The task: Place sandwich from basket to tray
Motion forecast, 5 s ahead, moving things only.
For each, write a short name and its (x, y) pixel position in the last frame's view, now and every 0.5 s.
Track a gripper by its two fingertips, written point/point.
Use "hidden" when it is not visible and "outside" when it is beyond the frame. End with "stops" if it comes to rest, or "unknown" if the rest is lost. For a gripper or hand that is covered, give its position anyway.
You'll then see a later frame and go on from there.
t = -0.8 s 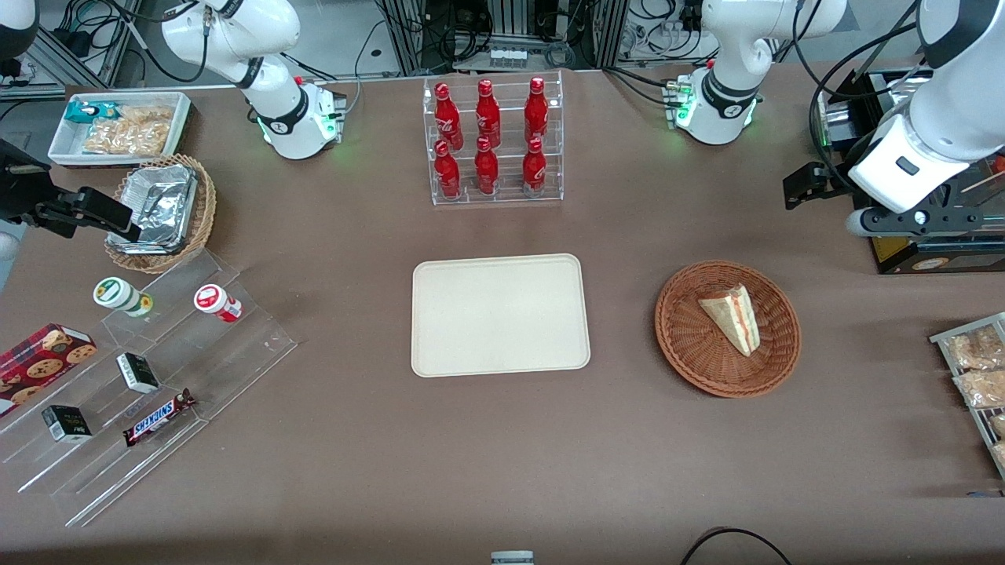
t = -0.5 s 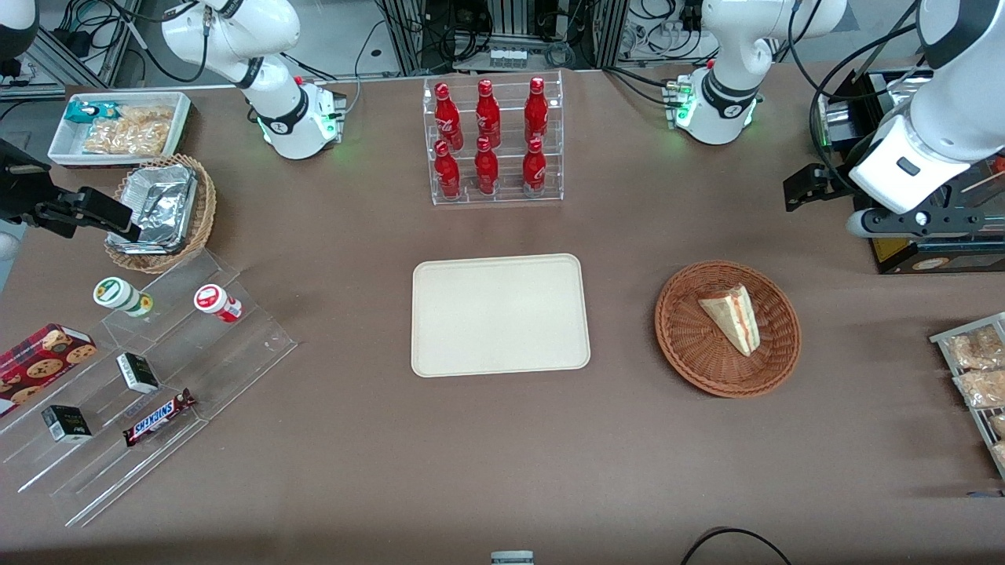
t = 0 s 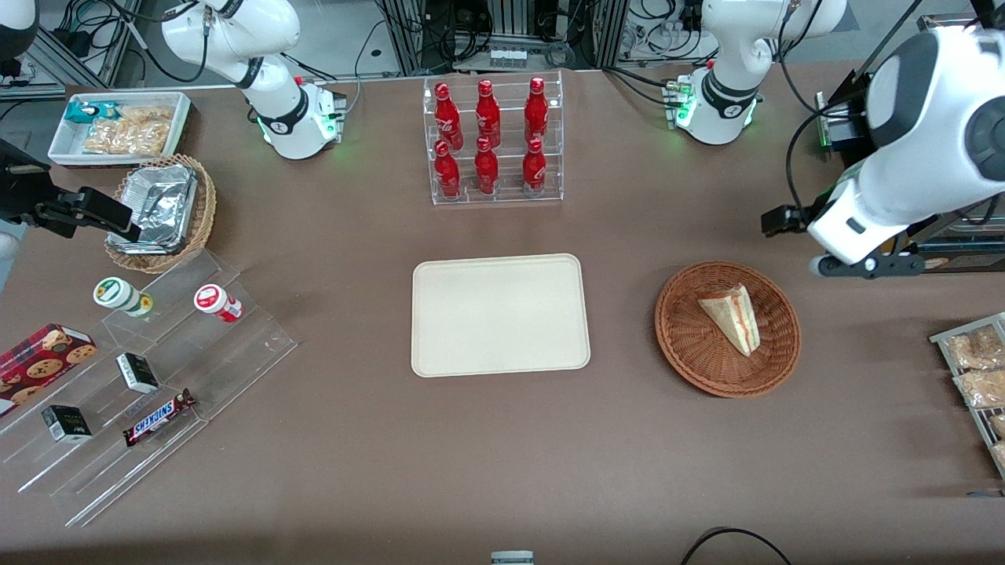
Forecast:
triangular sandwich: (732, 319) (732, 319) (732, 319) (732, 319) (732, 319) (732, 318) (737, 310) (735, 303) (666, 304) (593, 304) (541, 306)
gripper: (770, 231)/(827, 230) (746, 261)/(797, 260) (729, 281)/(775, 279) (724, 301)/(762, 282) (720, 311)/(752, 286) (718, 313)/(743, 293) (730, 309)/(737, 304) (733, 285)/(739, 281) (659, 276)/(666, 274) (590, 281)/(598, 280) (535, 283)/(542, 283)

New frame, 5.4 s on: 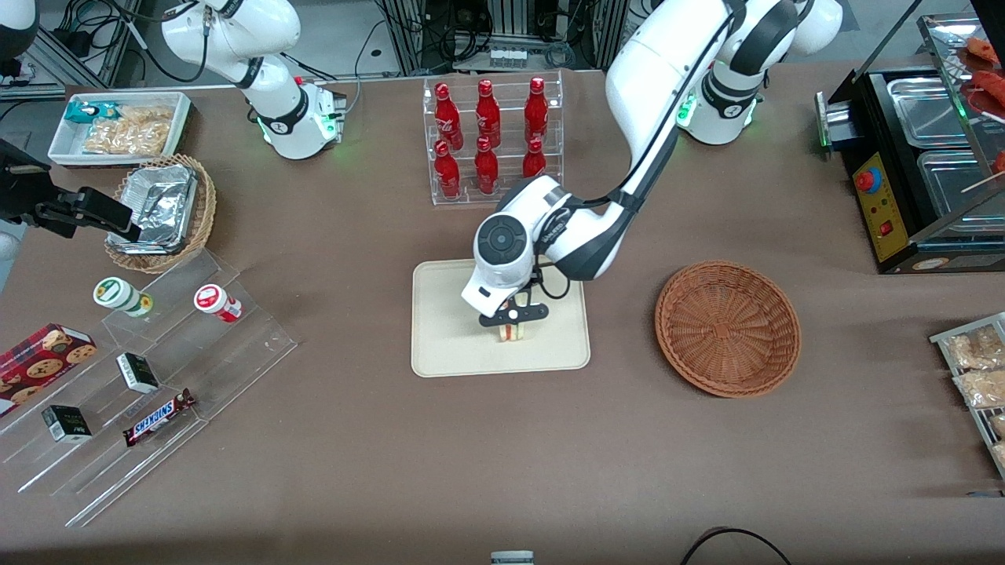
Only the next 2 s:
gripper: (507, 290)/(514, 289) (496, 294)/(504, 292) (481, 299)/(516, 292) (501, 288)/(546, 276) (593, 293)/(643, 282)

